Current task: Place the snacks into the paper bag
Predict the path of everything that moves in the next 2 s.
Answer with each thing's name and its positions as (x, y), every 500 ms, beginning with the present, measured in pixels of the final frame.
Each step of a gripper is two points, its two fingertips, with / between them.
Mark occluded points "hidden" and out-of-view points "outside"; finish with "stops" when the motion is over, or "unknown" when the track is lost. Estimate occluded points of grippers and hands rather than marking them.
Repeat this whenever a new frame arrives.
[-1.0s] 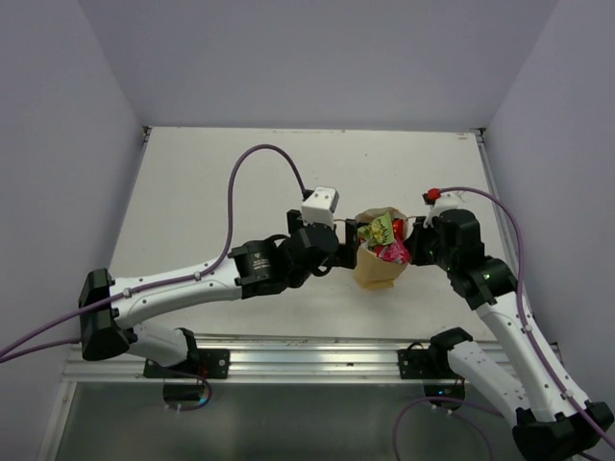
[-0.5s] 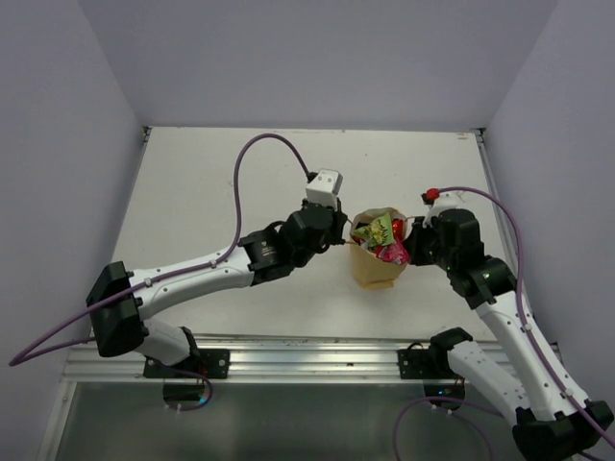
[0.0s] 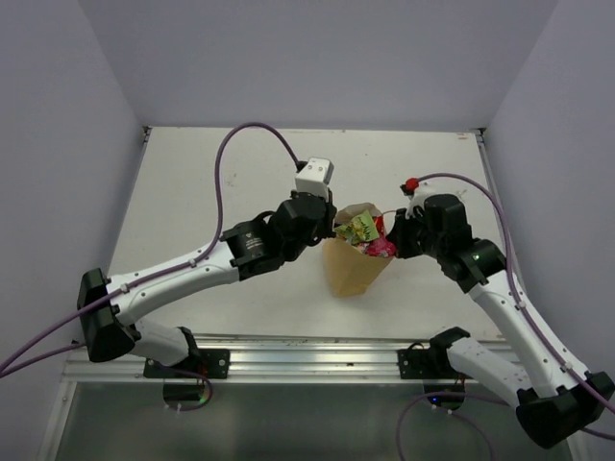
brown paper bag: (357, 250) (322, 262) (318, 262) (314, 263) (313, 263)
green snack packet: (358, 229) (321, 242) (312, 243) (307, 245) (306, 246)
pink snack packet: (379, 249) (340, 262) (331, 261) (326, 264) (324, 265)
red snack packet: (379, 228) (340, 240) (330, 239) (326, 241) (325, 241)
robot's left gripper: (334, 208)/(334, 208) (294, 216)/(294, 216) (279, 219)/(279, 219) (259, 223)/(286, 222) (244, 187)/(282, 186)
robot's right gripper: (385, 240)/(386, 240) (350, 253)/(350, 253) (344, 252)/(344, 252) (335, 255)/(343, 250) (363, 230)/(370, 226)

